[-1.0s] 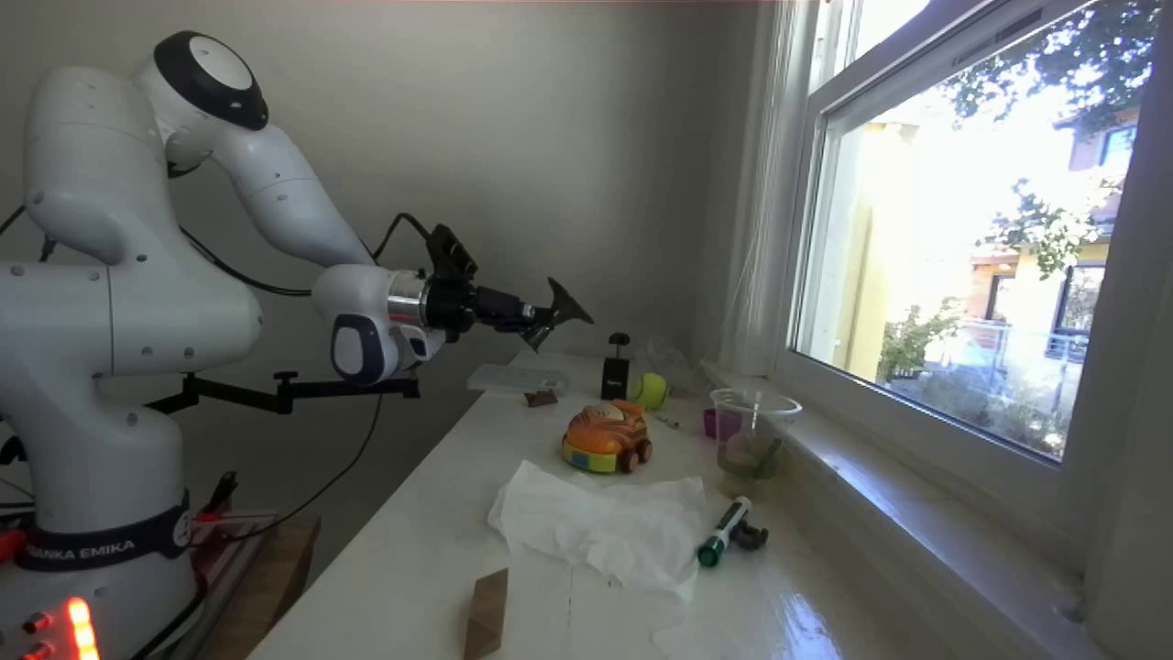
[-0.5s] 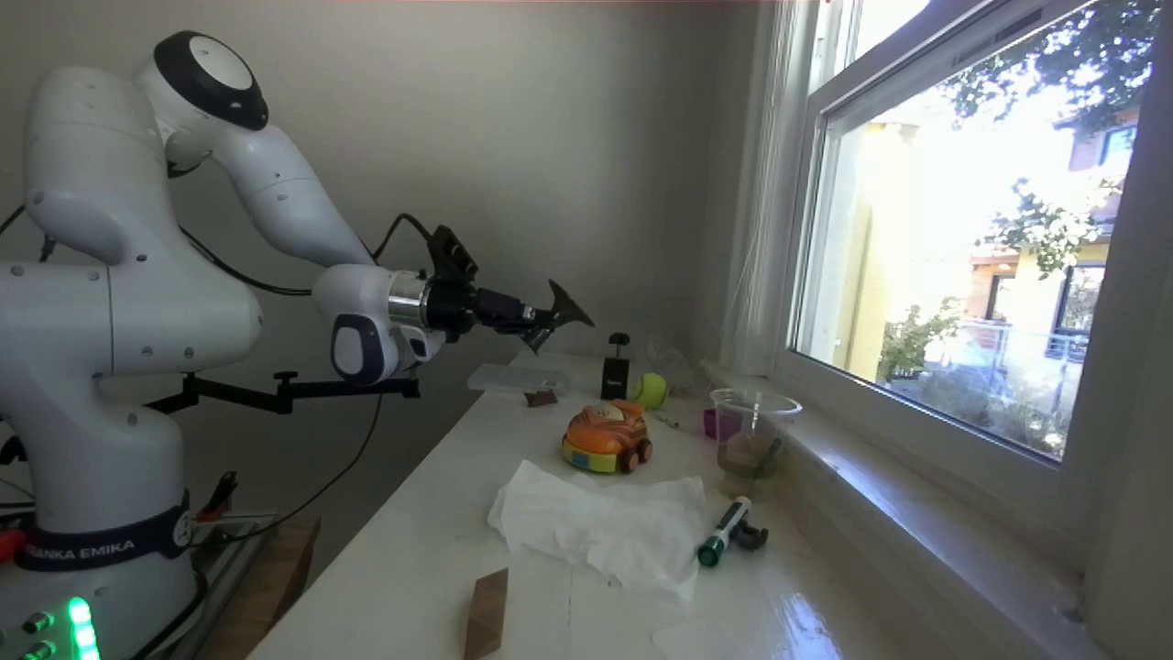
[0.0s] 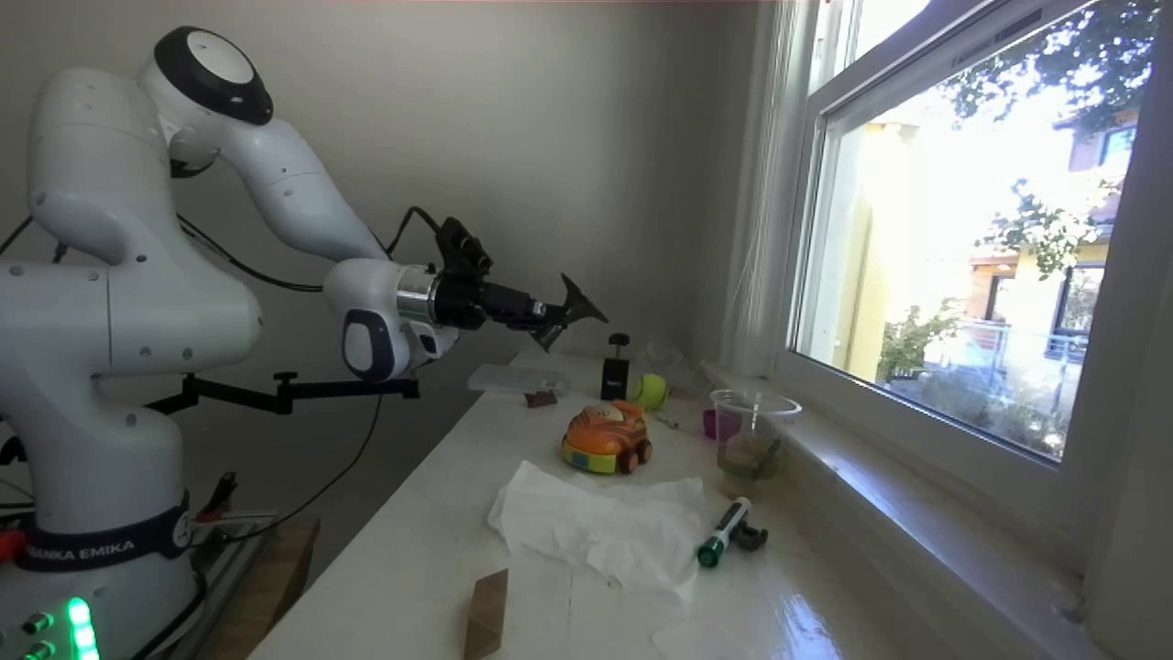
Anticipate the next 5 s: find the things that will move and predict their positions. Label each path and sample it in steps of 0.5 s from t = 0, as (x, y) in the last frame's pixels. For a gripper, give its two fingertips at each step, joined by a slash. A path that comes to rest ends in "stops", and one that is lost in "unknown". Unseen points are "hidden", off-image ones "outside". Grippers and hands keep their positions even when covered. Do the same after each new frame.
dark gray toy animal: (568, 312) (600, 309) (625, 319) (616, 344) (598, 367) (585, 373) (581, 379) (579, 388) (576, 401) stops
gripper: (567, 322)/(563, 316) (604, 309)/(597, 301) (623, 329)/(619, 323) (616, 352)/(612, 349) (596, 371)/(594, 370) (586, 375)/(585, 376) (585, 379)/(586, 381) (581, 388)/(582, 392) (576, 403)/(576, 409) stops

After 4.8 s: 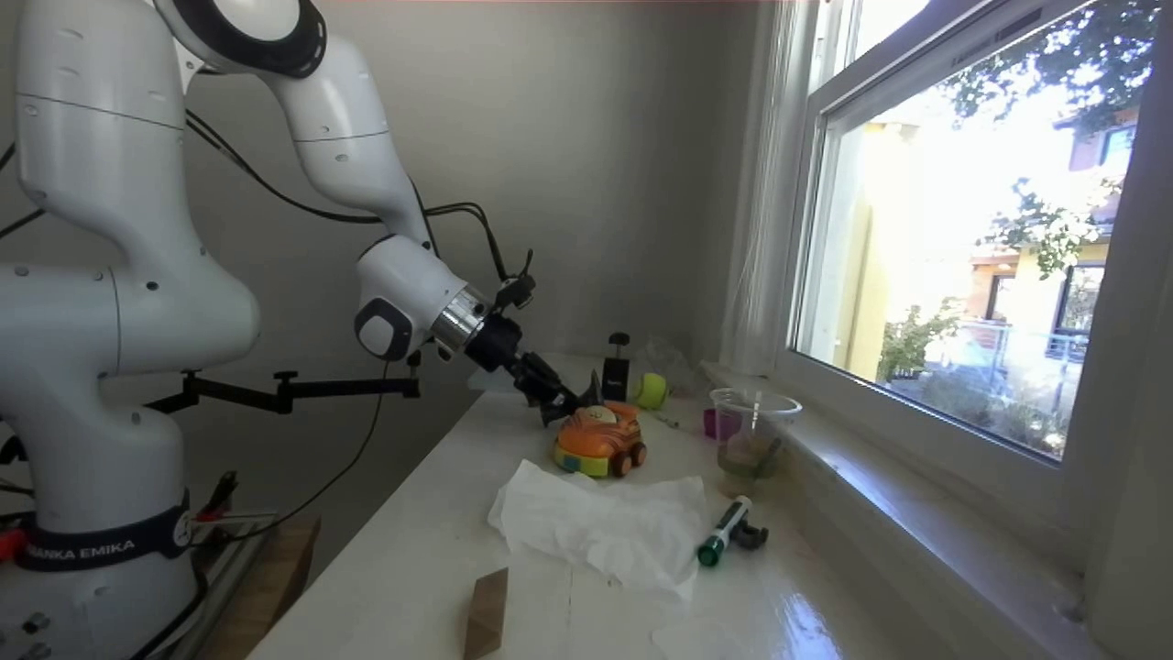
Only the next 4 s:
gripper: (575, 405)/(576, 410) (574, 402)/(575, 411) (570, 389)/(572, 402) (575, 369)/(588, 362) (584, 351)/(609, 328) (595, 337)/(631, 304) (576, 318)/(622, 284) (557, 326)/(606, 296) (559, 330)/(606, 300)

